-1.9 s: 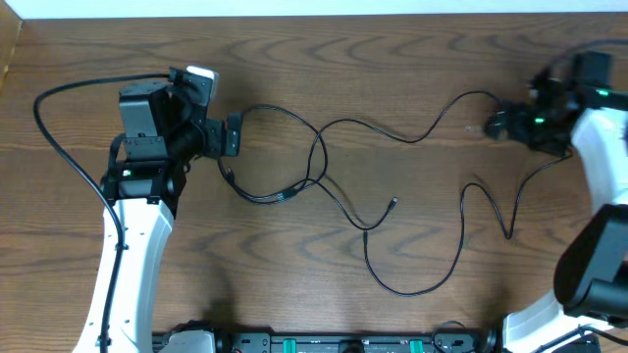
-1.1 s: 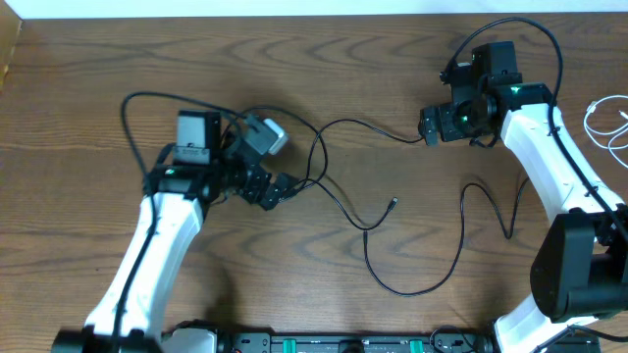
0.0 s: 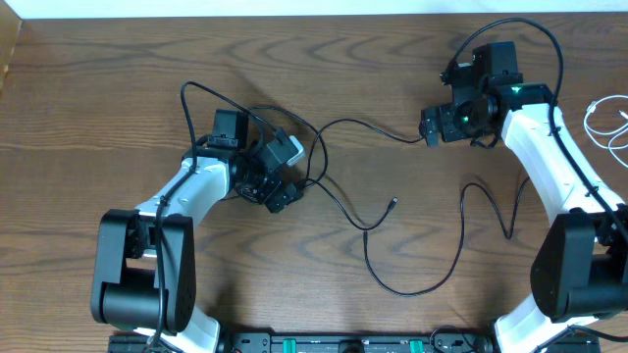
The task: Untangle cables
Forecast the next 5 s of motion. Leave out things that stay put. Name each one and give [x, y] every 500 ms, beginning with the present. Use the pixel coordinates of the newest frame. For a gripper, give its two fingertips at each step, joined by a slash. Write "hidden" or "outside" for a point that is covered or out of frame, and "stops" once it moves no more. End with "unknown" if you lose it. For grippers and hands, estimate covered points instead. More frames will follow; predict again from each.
long black cable: [437, 178] [437, 178] [437, 177] [437, 177] [437, 178] [437, 178] [437, 178] [445, 176] [477, 168] [493, 165] [489, 167]
short black cable: [292, 171] [289, 163] [285, 155] [284, 160] [284, 180] [274, 176] [294, 190] [309, 196] [327, 181] [336, 173] [338, 173]
robot's left gripper: [279, 161]/[301, 193] [285, 165]/[302, 192] [296, 175]/[297, 176] [282, 117]/[283, 119] [266, 134]/[268, 136] [269, 116]/[289, 144] [272, 121]/[296, 156] [270, 121]/[297, 160] stops
robot's right gripper: [421, 129]/[465, 121] [422, 130]/[465, 122] [421, 130]/[465, 122] [421, 128]/[465, 120] [423, 127]/[467, 119] [400, 152]/[437, 132] [378, 160]/[410, 134] [410, 142]/[410, 142] [486, 84]/[486, 84] [513, 87]/[513, 87] [509, 86]/[515, 86]

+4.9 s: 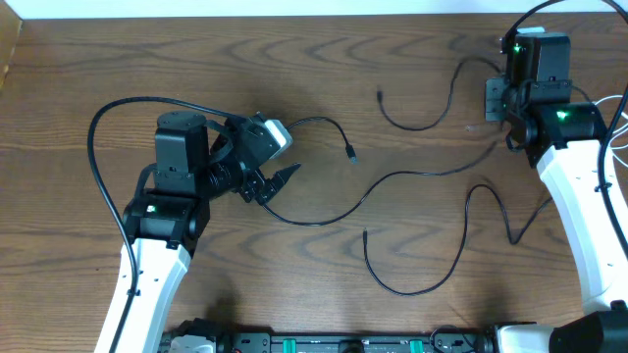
long black cable: [491, 167] [486, 167] [486, 167] [486, 167] [486, 167] [486, 167] [482, 168] [479, 169] [480, 169] [486, 166] [504, 172]
robot's right gripper: [508, 86]/[516, 86] [494, 94]/[530, 92] [505, 111]/[561, 119] [483, 84]/[532, 82] [509, 70]/[547, 70] [515, 91]/[557, 93] [497, 95]/[543, 95] [488, 81]/[532, 83] [475, 101]/[516, 103] [492, 109]/[492, 109] [528, 70]/[528, 70]

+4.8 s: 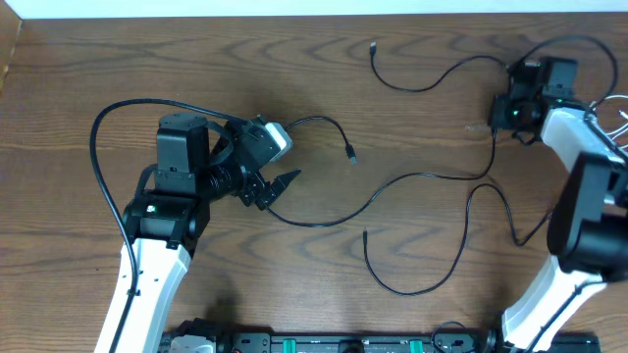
long black cable: [494, 163] [520, 186] [530, 227] [530, 226] [530, 226] [530, 226] [529, 226] stops
robot's left gripper: [270, 129]/[297, 170] [270, 132]/[297, 172] [270, 132]/[297, 172] [270, 134]/[297, 175] [270, 135]/[297, 175] [270, 135]/[297, 175] [270, 135]/[297, 175] [273, 140]/[299, 177] stops
robot's right gripper: [497, 106]/[497, 106] [622, 52]/[622, 52] outside outside [573, 170]/[599, 216] [559, 183]/[568, 229] [508, 198]/[520, 241] [502, 186]/[521, 228] [561, 224]/[572, 274] [576, 257]/[569, 306] [587, 234]/[584, 285]

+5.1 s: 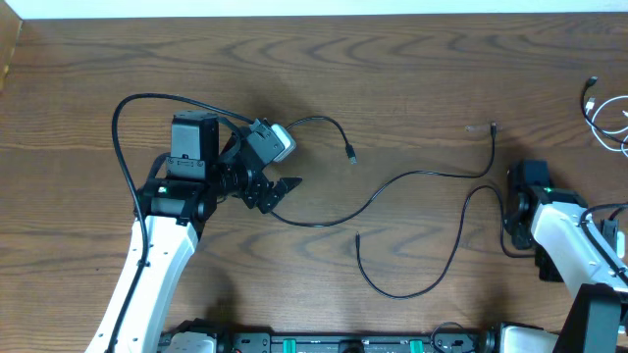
long black cable: [525, 227] [525, 227] [525, 227] [525, 227] [525, 227] [525, 227] [525, 227] [525, 227] [519, 212] [518, 191] [549, 187]
robot's right gripper: [587, 227]/[585, 278] [581, 209]/[593, 258] [578, 210]/[590, 258] [571, 223]/[582, 271] [578, 231]/[586, 278] [578, 237]/[585, 272] [572, 243]/[577, 272] [577, 245]/[577, 245] [573, 184]/[573, 184] outside outside

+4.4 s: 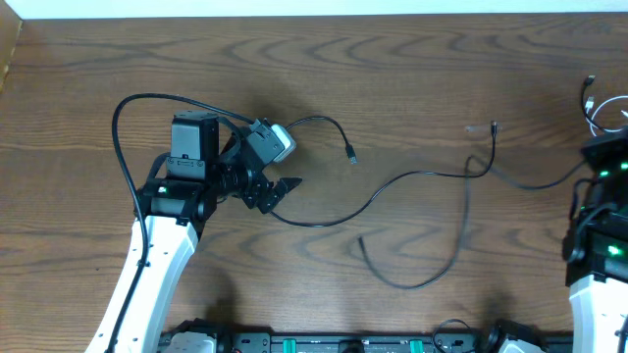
long black cable: [512, 192] [543, 188] [573, 184] [603, 172] [608, 143] [599, 147] [596, 139] [597, 133] stops
robot's right gripper: outside outside outside outside outside outside outside outside [539, 113]/[557, 154] [456, 114]/[503, 120] [385, 151]/[418, 125]

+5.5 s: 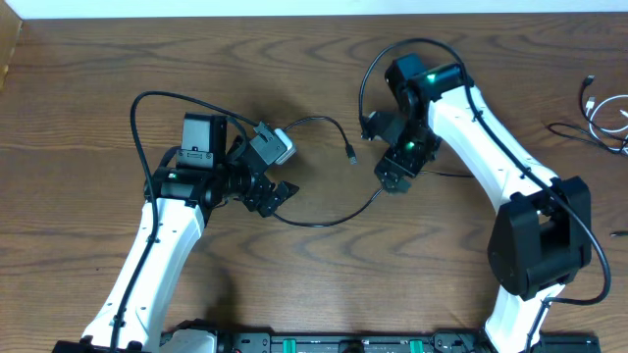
short black cable: [341, 175] [341, 175] [344, 176] [360, 121] [525, 61] [585, 106] [583, 106] [584, 111] stops
robot's left gripper: [270, 154]/[296, 188] [270, 154]/[296, 188] [270, 154]/[296, 188] [270, 154]/[296, 188] [270, 154]/[296, 188] [270, 154]/[296, 188] [270, 155]/[296, 189] [270, 155]/[296, 189] [270, 154]/[296, 189] [270, 149]/[295, 184] [223, 125]/[266, 163]
robot's right gripper: [388, 192]/[411, 157] [390, 215]/[400, 179] [391, 190]/[391, 190] [419, 88]/[419, 88] outside outside outside [622, 63]/outside outside outside outside

